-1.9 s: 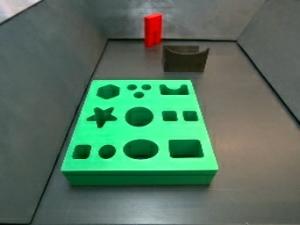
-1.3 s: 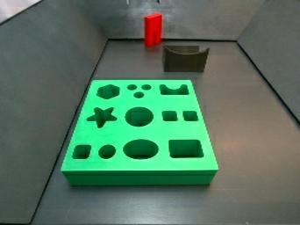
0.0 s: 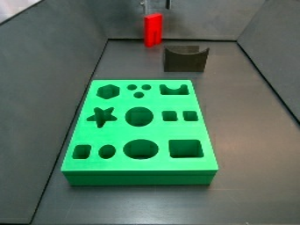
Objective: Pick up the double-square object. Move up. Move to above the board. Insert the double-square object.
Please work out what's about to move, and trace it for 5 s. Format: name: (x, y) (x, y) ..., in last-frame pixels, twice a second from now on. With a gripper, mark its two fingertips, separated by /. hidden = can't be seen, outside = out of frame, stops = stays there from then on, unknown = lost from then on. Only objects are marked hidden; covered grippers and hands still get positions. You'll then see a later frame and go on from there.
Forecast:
red double-square block: (153, 30) (153, 30) (153, 30) (153, 30) (154, 28) (155, 13) (156, 3) hidden hidden hidden (148, 1)
gripper: (168, 10)/(148, 14) (166, 18)/(147, 23) (159, 21)/(151, 24) (159, 22)/(150, 24) (160, 20)/(151, 22) (160, 1)/(152, 3) outside outside outside outside outside

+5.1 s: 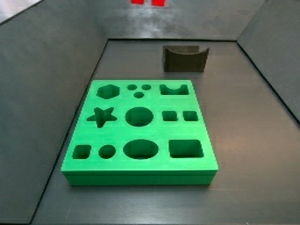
red double-square block: (148, 1) (140, 4) (138, 5) (148, 8) (156, 20) (164, 32) (173, 48) (183, 72) (187, 86) (182, 93) (179, 95)
gripper: outside outside outside outside outside (180, 1)/(149, 0) (189, 36)/(162, 36) (198, 64)/(173, 65) (200, 78)/(176, 79) (198, 83)/(175, 84) (204, 79)/(181, 80)

